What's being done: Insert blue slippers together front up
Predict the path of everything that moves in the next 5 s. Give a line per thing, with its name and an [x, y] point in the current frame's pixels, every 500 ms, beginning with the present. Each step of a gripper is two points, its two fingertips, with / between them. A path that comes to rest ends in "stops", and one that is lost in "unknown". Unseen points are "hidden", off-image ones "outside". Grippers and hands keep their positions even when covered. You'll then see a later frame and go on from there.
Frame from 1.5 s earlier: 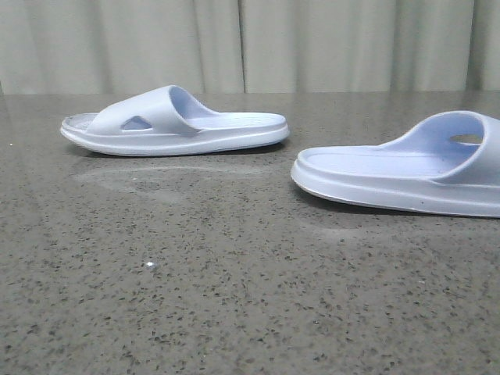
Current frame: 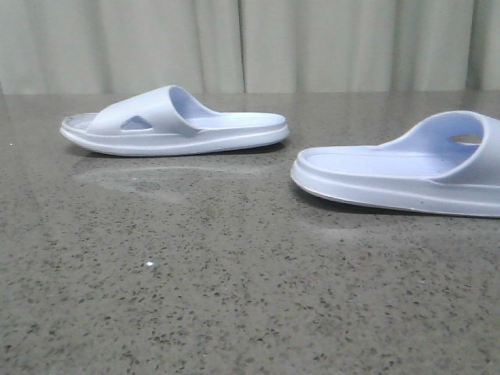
light blue slipper: [173, 127] [173, 127] [173, 127] [173, 127] [173, 127] [173, 127] [173, 127] [174, 127] [177, 128] [166, 120] [128, 58]
light blue slipper: [427, 171] [427, 171] [427, 171] [427, 171] [427, 171] [425, 171] [420, 170] [420, 170] [420, 170] [410, 144] [372, 27]
robot's left gripper: outside outside outside outside outside outside outside/[29, 77] [73, 131]/[96, 117] [101, 139]/[110, 132] [82, 112]/[84, 110] [23, 35]/[25, 31]

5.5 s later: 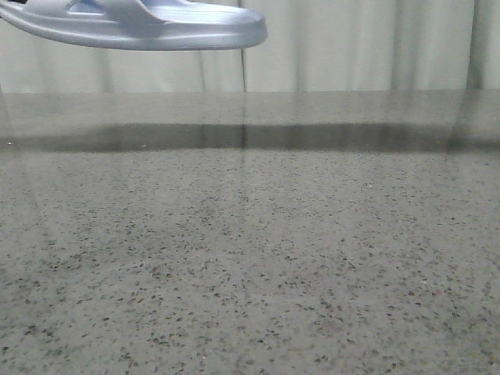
light blue slipper: [131, 21] [178, 23] [142, 66] [136, 66] [129, 66] [173, 111] [169, 136] stops
light blue slipper: hidden [305, 3] [237, 61] [233, 67] [229, 73] [277, 103] [252, 92] [257, 96] stops
robot's left gripper: [41, 11]/[42, 7] outside outside outside outside [104, 72]/[107, 68] [58, 80]/[84, 65] outside outside outside outside
robot's right gripper: outside outside/[396, 4] [318, 62]/[320, 67] [304, 49]/[308, 57] [384, 12]/[387, 26] [387, 11]/[390, 25] [393, 31]/[393, 31] outside outside outside outside

